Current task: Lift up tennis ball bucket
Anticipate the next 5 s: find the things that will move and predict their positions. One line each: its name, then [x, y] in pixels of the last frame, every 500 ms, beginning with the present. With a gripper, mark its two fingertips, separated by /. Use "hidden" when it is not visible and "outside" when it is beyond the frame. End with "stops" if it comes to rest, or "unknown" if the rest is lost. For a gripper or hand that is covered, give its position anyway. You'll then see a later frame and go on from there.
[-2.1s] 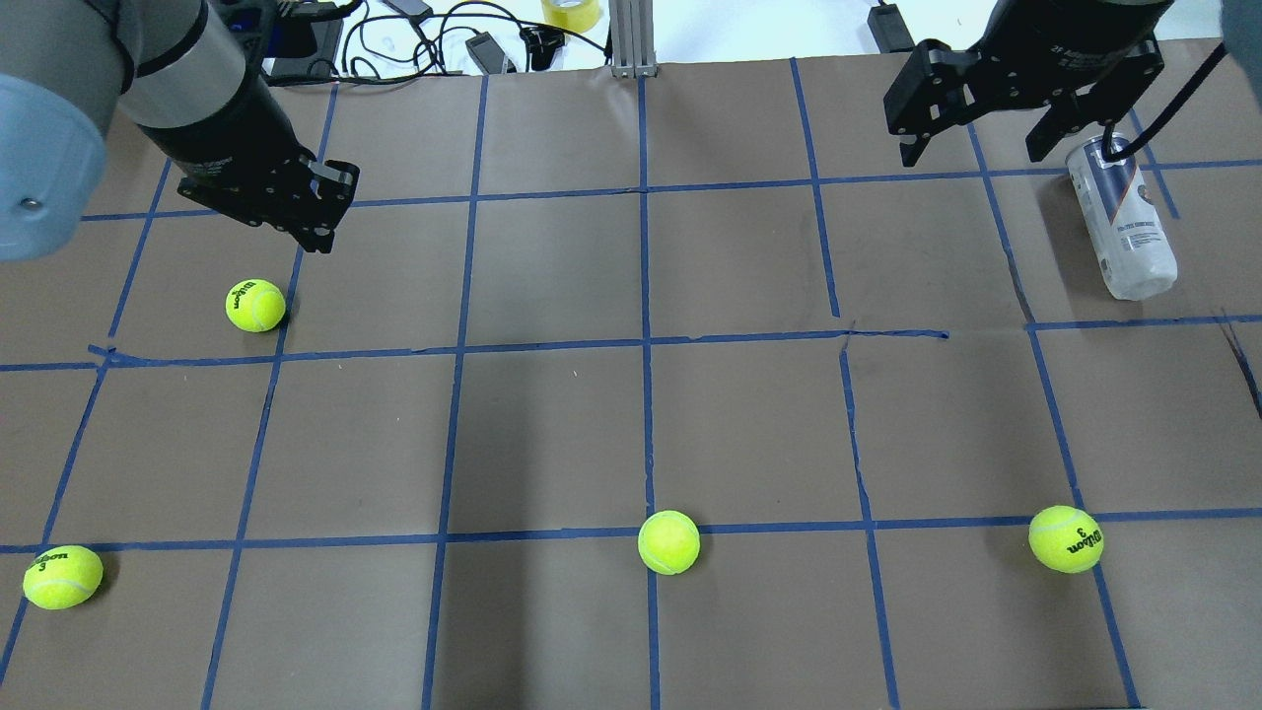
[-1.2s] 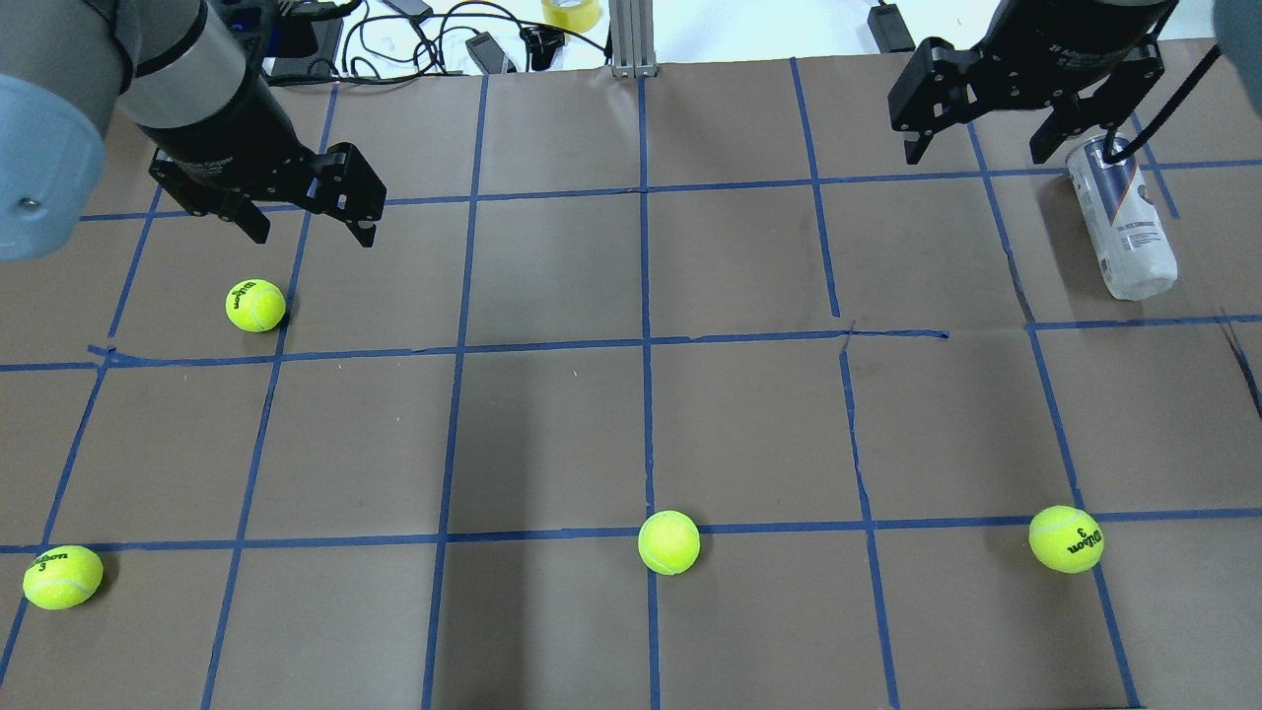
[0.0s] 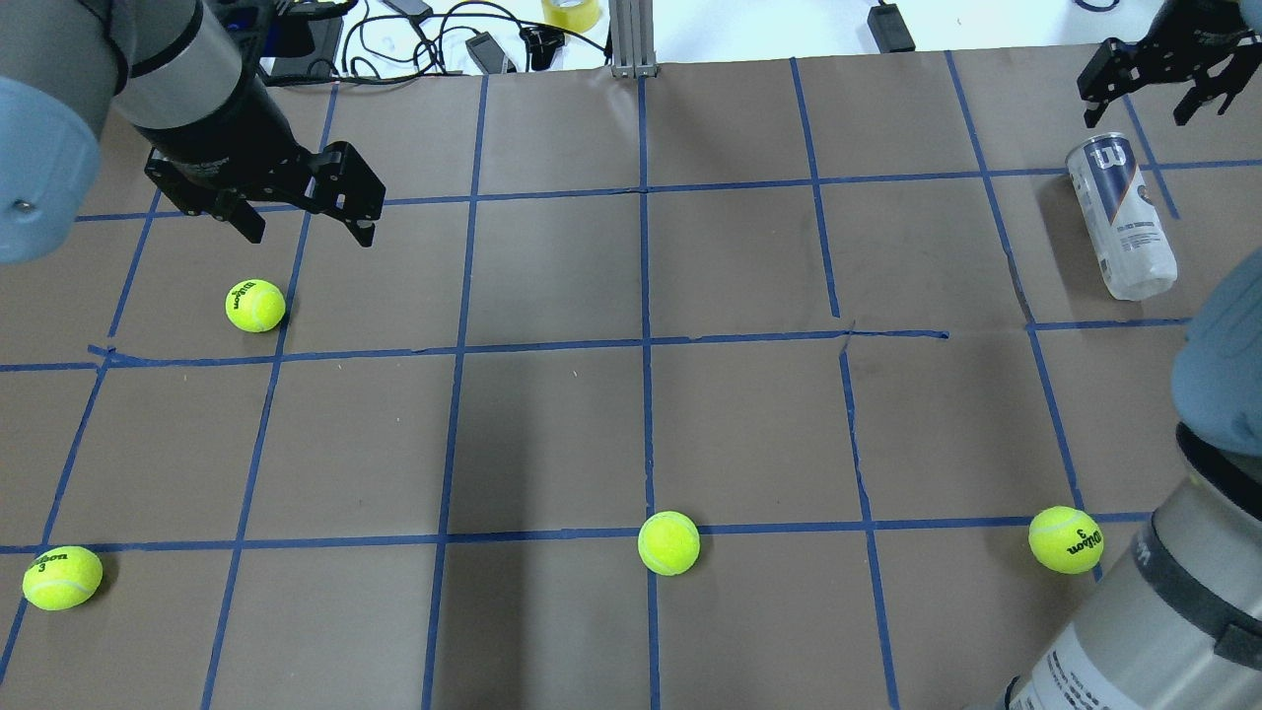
white and navy tennis ball can: [1122, 217] [1122, 217] [1122, 217] [1120, 219] [1120, 221] [1116, 209] [1077, 190] [990, 156] [892, 160] [789, 183] [678, 233]
robot's right gripper: [1095, 119]/[1178, 117] [1103, 153]/[1174, 146] [1080, 165]/[1146, 160] [1070, 162]/[1134, 158] [1066, 171]/[1126, 166] [1067, 166]/[1115, 158] [1007, 144]/[1052, 134] [904, 125]/[939, 96] [798, 155]/[819, 117] [668, 212]/[677, 166] [591, 267]/[592, 219]

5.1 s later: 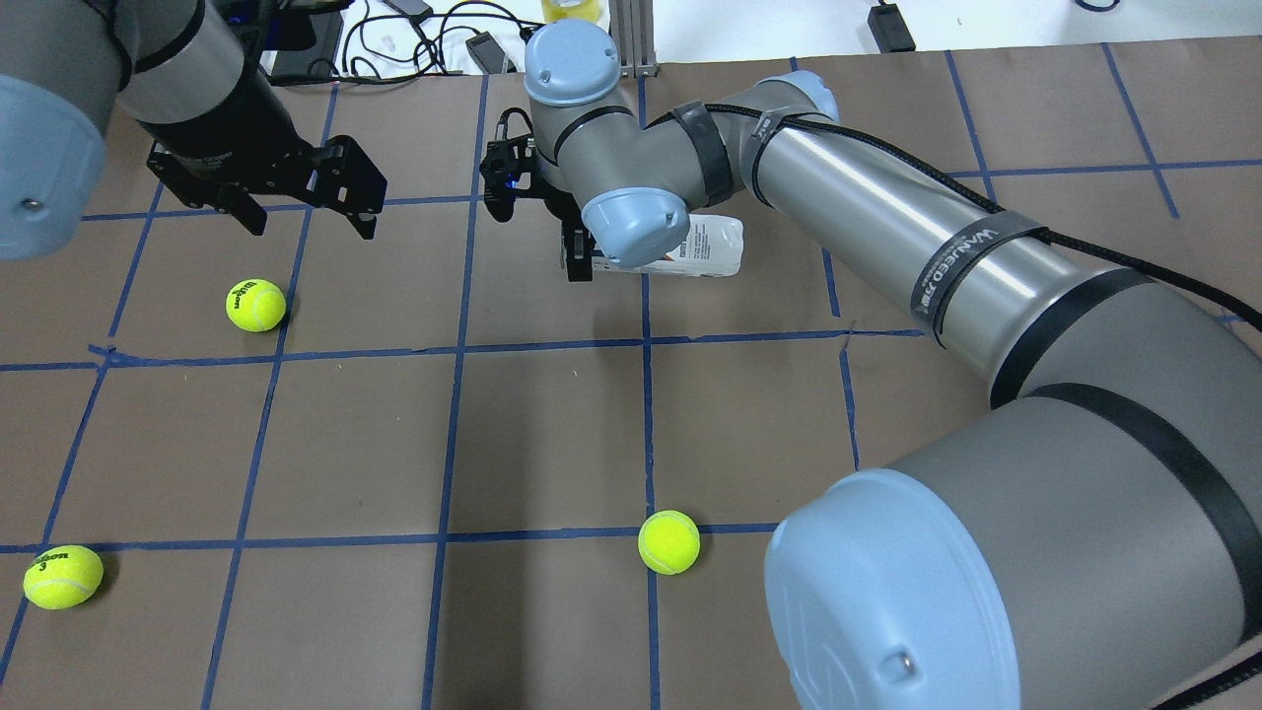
white and navy tennis ball can: [657, 243] [635, 266] [615, 284] [588, 301] [585, 279] [580, 242] [579, 234] stops
robot's left gripper: [267, 227]/[367, 229] [279, 202]/[377, 204] [295, 211]/[389, 211] [304, 221]/[397, 222] [304, 223]/[396, 226] [363, 249]/[441, 239] [414, 187]/[474, 163] [446, 176]/[490, 144] [472, 198]/[501, 157] [502, 232]/[523, 187] [522, 241]/[540, 198]
robot's right gripper: [583, 273]/[583, 225] [550, 310]/[544, 262] [541, 323]/[535, 274] [524, 335]/[518, 277] [553, 299]/[551, 237] [651, 211]/[661, 150] [746, 180]/[764, 122] [828, 185]/[855, 129] [866, 187]/[912, 130] [861, 191]/[928, 150] [859, 173]/[948, 150]

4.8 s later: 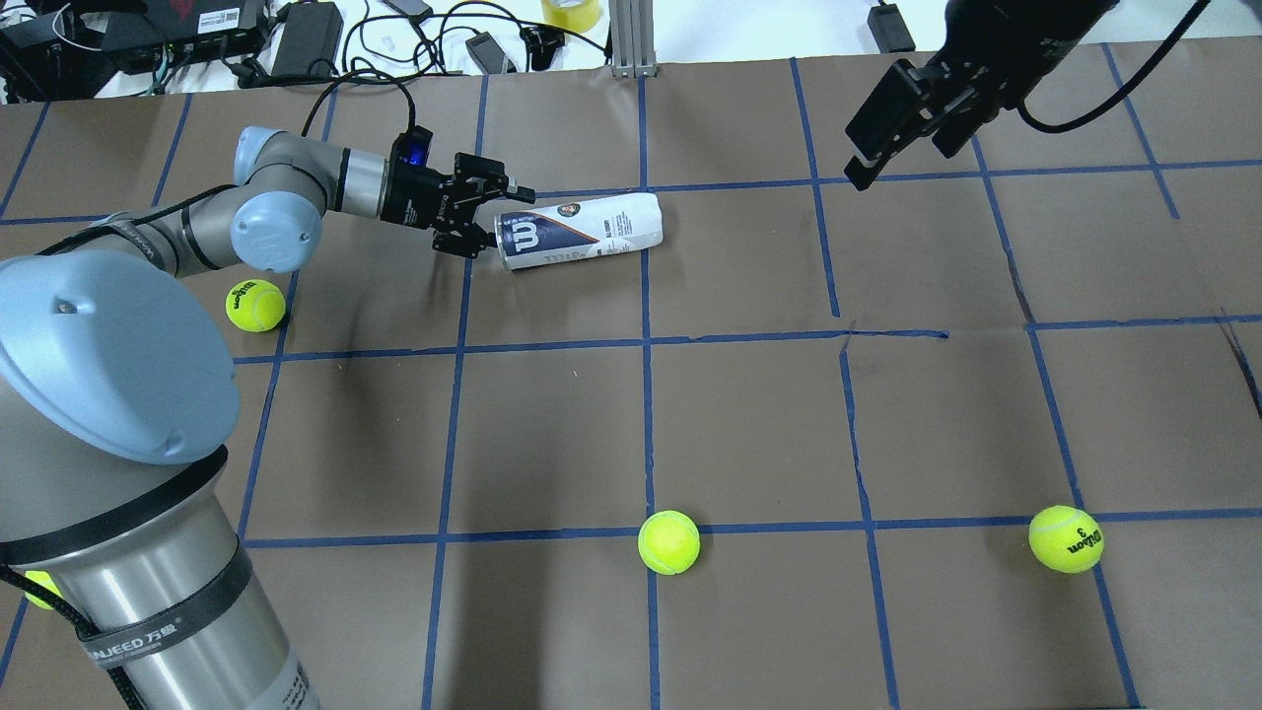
white and navy tennis ball can: [578, 231] [585, 224] [594, 177] [594, 138] [588, 126] [574, 152] [560, 179] [552, 196] [570, 207] [582, 212] [585, 213]
robot's left gripper: [515, 240]/[533, 196] [534, 223]/[547, 193] [561, 130]/[561, 128] [575, 68]/[576, 66] [568, 95]/[570, 94] [537, 142]/[540, 143] [559, 164]/[562, 165] [571, 178]/[575, 179] [549, 167]/[601, 178] [539, 141]/[615, 154] [516, 133]/[603, 142]
robot's right gripper: [856, 180]/[937, 151] [858, 174]/[959, 157] [846, 178]/[952, 164] [859, 166]/[969, 158] [867, 168]/[978, 160] stops

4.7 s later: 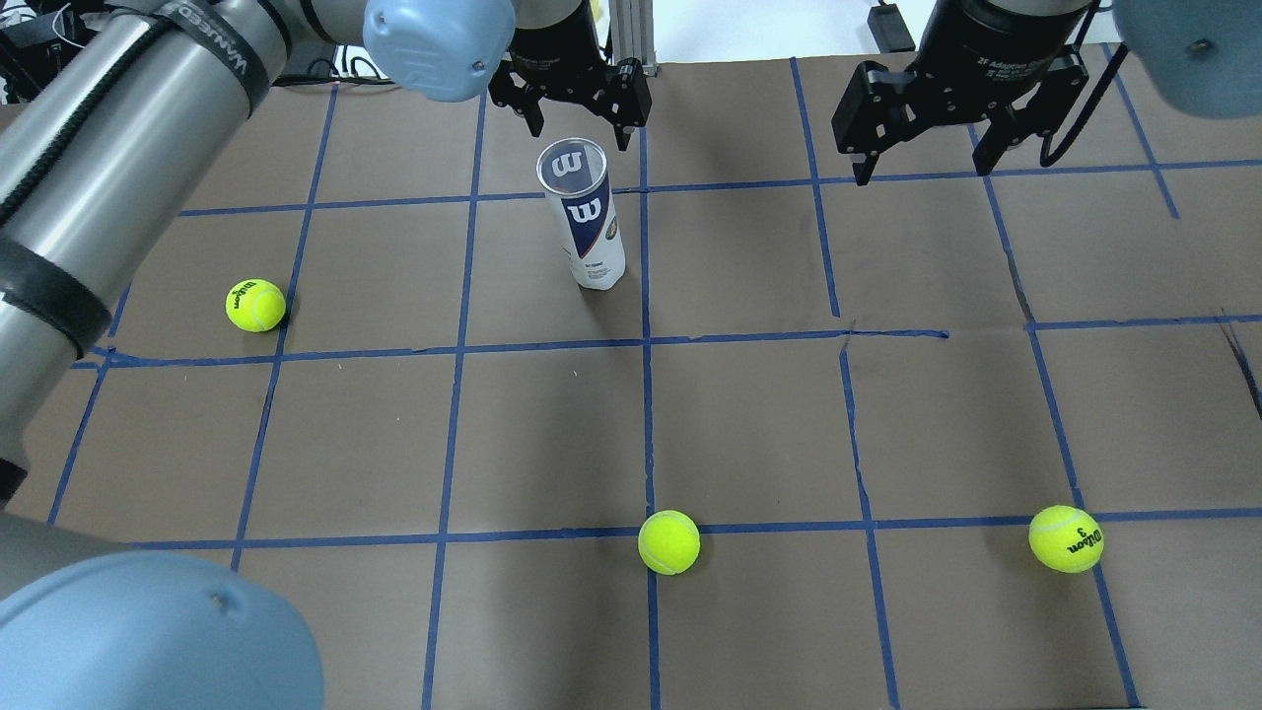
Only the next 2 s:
robot's left gripper: [539, 131]/[618, 143] [493, 148]/[587, 156] [440, 251]/[547, 255] [403, 257]/[510, 252] [316, 225]/[422, 221]

